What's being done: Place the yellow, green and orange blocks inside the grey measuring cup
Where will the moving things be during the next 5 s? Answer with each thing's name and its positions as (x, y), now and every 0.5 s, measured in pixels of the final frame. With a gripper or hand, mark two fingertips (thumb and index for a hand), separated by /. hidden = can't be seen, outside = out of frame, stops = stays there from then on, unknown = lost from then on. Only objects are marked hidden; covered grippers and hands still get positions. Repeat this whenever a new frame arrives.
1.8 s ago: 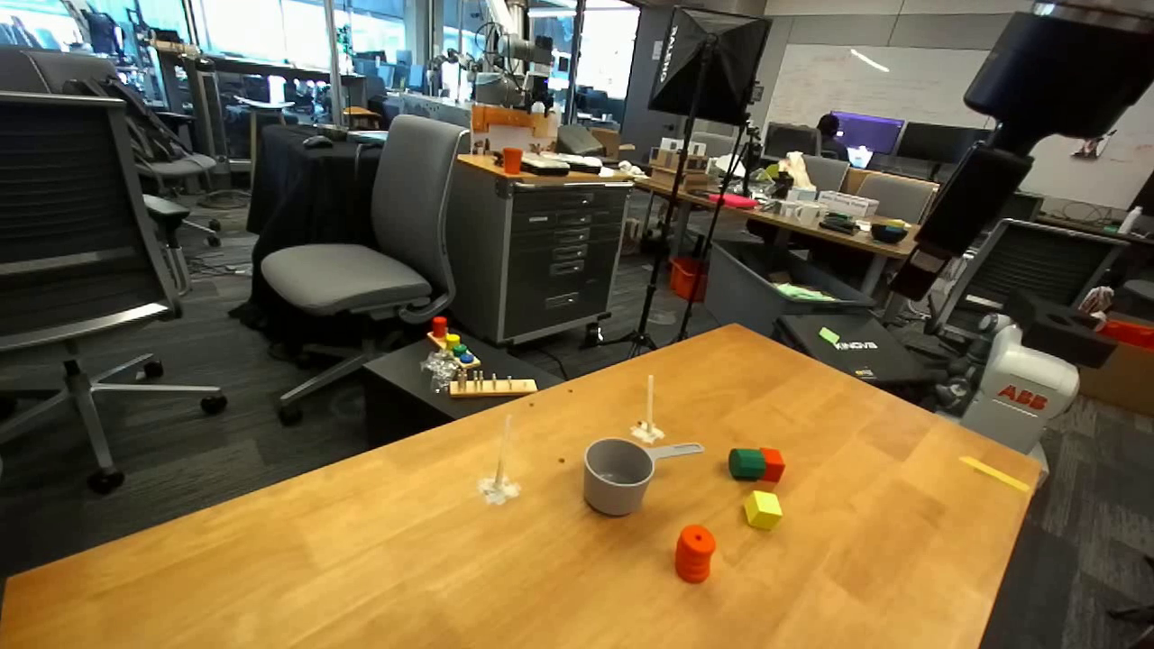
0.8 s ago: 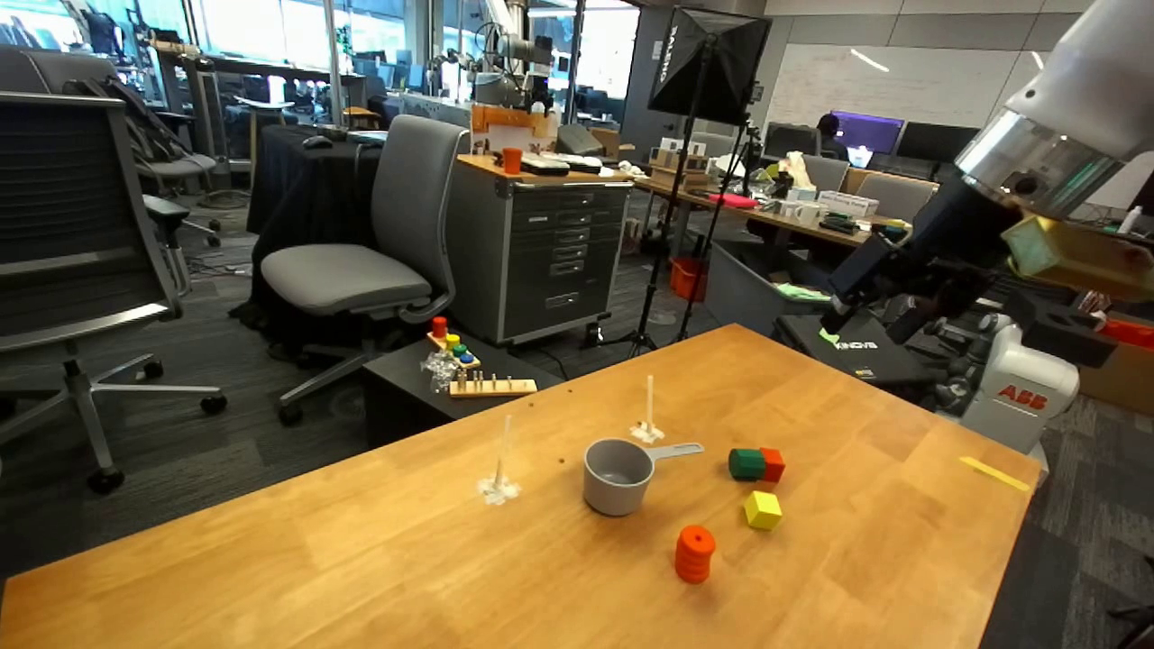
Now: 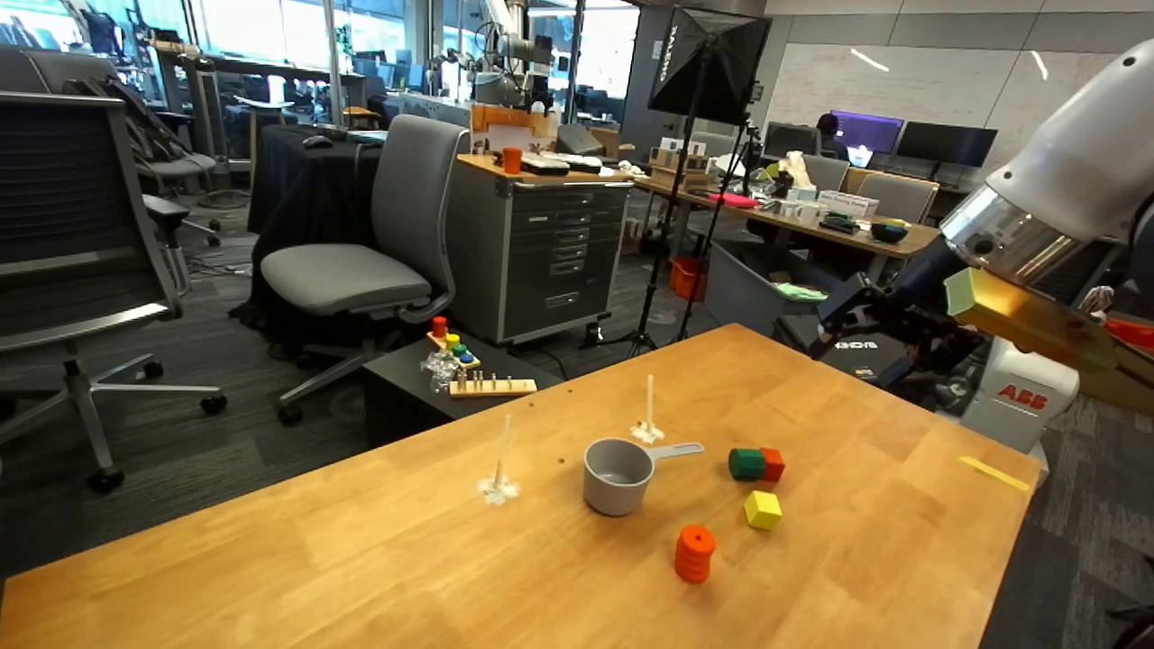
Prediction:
yellow block: (763, 510) (763, 510) (763, 510) (763, 510) (763, 510) (763, 510) (761, 509) (748, 451) (732, 386) (682, 346) (640, 341)
gripper: (878, 383)/(813, 357) (870, 426)/(803, 402) (849, 480)/(780, 453) (813, 503)/(746, 476) (789, 523)/(725, 501) (770, 519)/(739, 509) (767, 515)/(742, 507) (753, 478)/(728, 467) (735, 395)/(712, 381) (685, 355)/(661, 339) (646, 351)/(623, 336)

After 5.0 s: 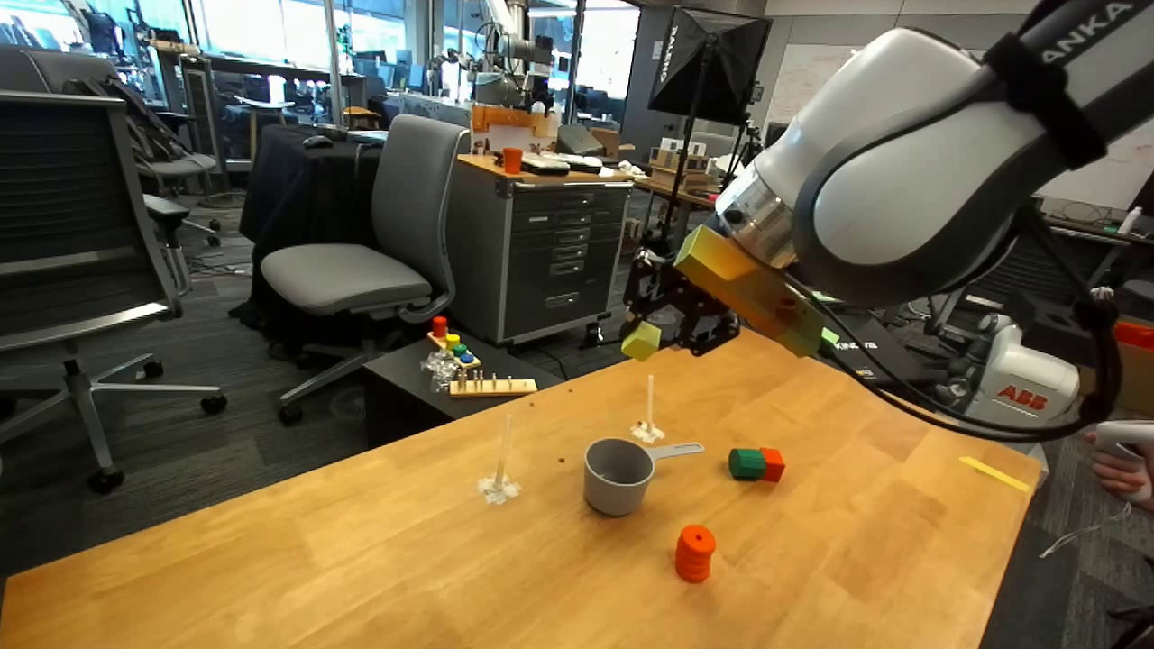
yellow block: (640, 341) (625, 366) (610, 424) (607, 461) (613, 476) stops
operator's hand: (1096, 431)/(1094, 456) (1122, 446)/(1107, 462) (1126, 448)/(1107, 456) outside outside outside outside (1149, 467)/(1134, 481) (1134, 487)/(1115, 502) (1126, 507)/(1104, 522) (1116, 521)/(1092, 535)
gripper: (646, 351)/(623, 336) (630, 372)/(607, 358) (624, 400)/(599, 386) (649, 403)/(592, 371) (698, 390)/(642, 356) (838, 428)/(770, 404) (899, 402)/(819, 389) (876, 410)/(800, 399) (873, 412)/(802, 408) (856, 423)/(789, 422) (824, 438)/(761, 438)

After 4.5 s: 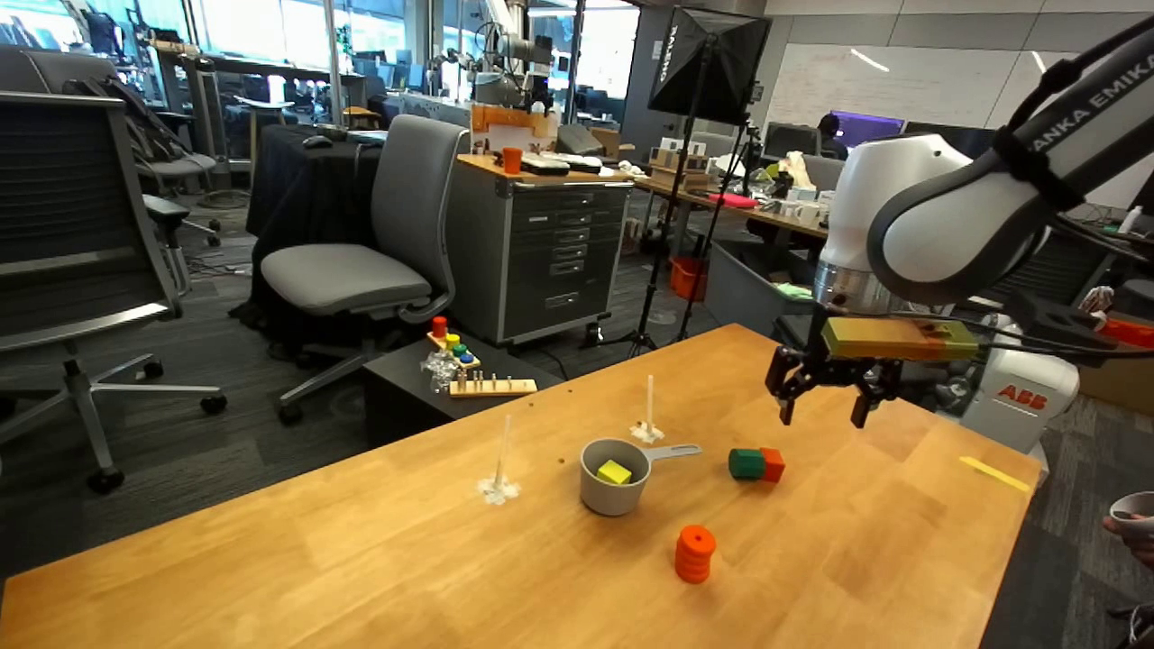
operator's hand: (1125, 508)/(1104, 523) (1115, 522)/(1092, 536) (1120, 523)/(1098, 537) (1126, 523)/(1106, 537) (1132, 523)/(1114, 537) (1131, 527)/(1112, 542) (1130, 531)/(1109, 546) (1128, 536)/(1107, 550) (1124, 543)/(1105, 555) (1131, 538)/(1113, 550) (1141, 506)/(1123, 517)
gripper: (854, 425)/(787, 423) (822, 439)/(759, 439) (789, 455)/(727, 455) (787, 444)/(726, 443) (793, 444)/(732, 440) (792, 453)/(730, 448) (796, 457)/(734, 453) (796, 459)/(734, 455) (793, 467)/(732, 463) (778, 470)/(732, 466) (771, 466)/(725, 461)

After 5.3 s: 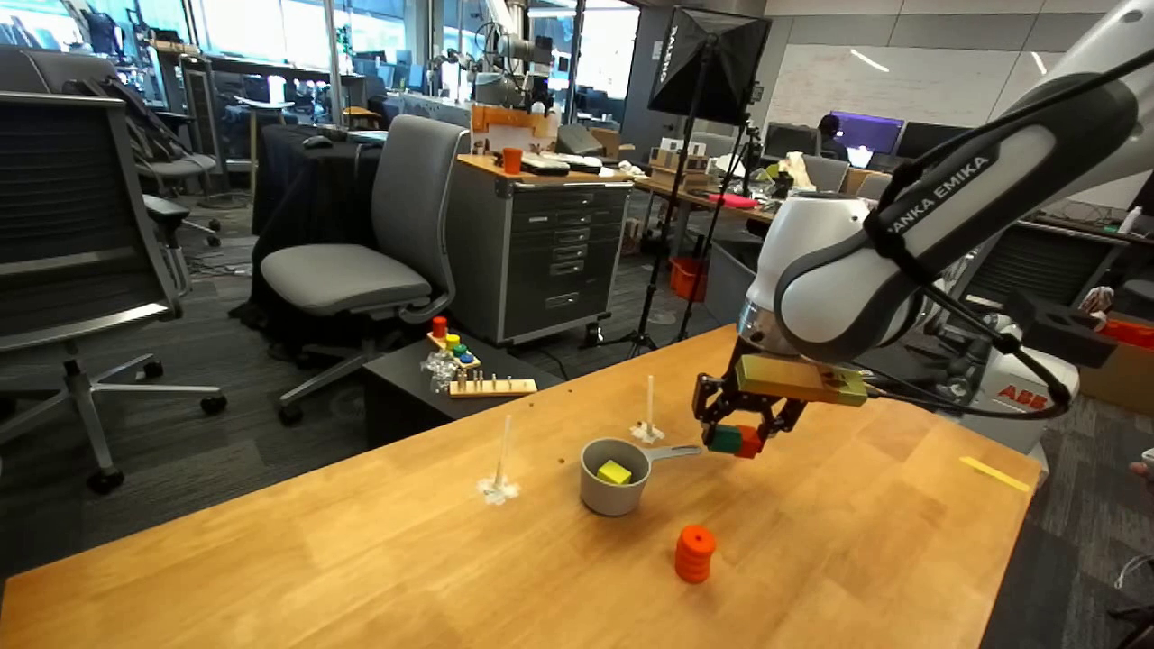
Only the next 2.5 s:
green block: (723, 438) (694, 390) (669, 368) (645, 389) (629, 408) (617, 425)
orange block: (745, 442) (718, 395) (692, 377) (669, 397) (653, 414) (641, 429)
operator's hand: (1149, 456)/(1132, 467) outside (1140, 442)/(1118, 451) (1136, 469)/(1114, 478) (1131, 482)/(1109, 490) (1126, 488)/(1103, 495)
gripper: (754, 449)/(708, 443) (725, 403)/(678, 393) (699, 384)/(650, 369) (673, 403)/(623, 385) (666, 432)/(616, 416) (651, 443)/(603, 430)

